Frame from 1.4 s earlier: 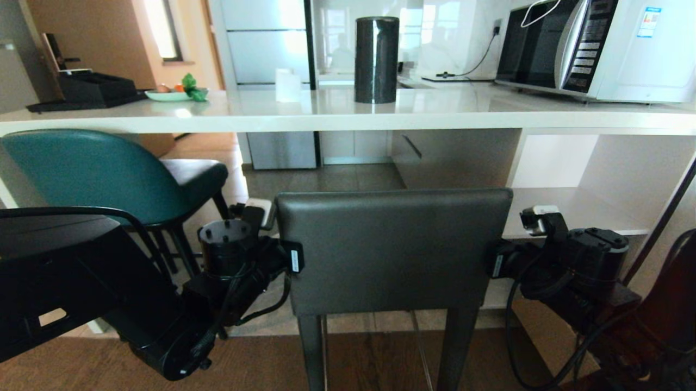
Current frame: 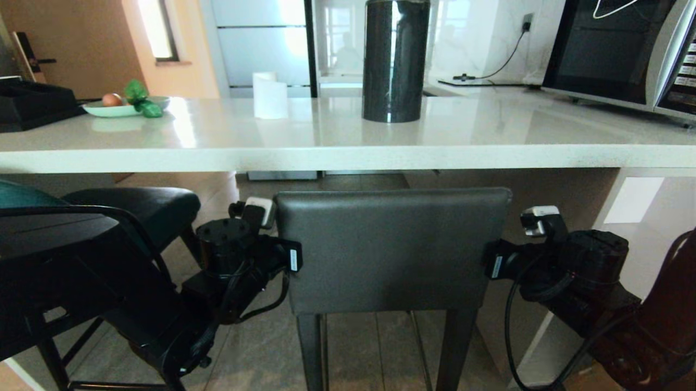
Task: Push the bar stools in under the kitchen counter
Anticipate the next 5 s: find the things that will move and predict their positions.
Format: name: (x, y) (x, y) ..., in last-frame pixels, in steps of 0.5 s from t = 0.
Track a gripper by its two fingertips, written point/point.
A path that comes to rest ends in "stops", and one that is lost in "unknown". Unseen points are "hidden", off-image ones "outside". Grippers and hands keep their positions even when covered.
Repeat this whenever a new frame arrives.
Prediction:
robot's left gripper: (314, 228)/(315, 228) (315, 231)/(316, 232) (298, 232)/(299, 232) (255, 233)/(257, 233) (182, 234)/(184, 234) (44, 245)/(46, 245) outside outside outside outside outside
robot's right gripper: (467, 232)/(469, 232) (469, 234)/(471, 234) (487, 230)/(488, 229) (522, 224)/(523, 224) (585, 226)/(587, 225) outside outside outside outside outside outside

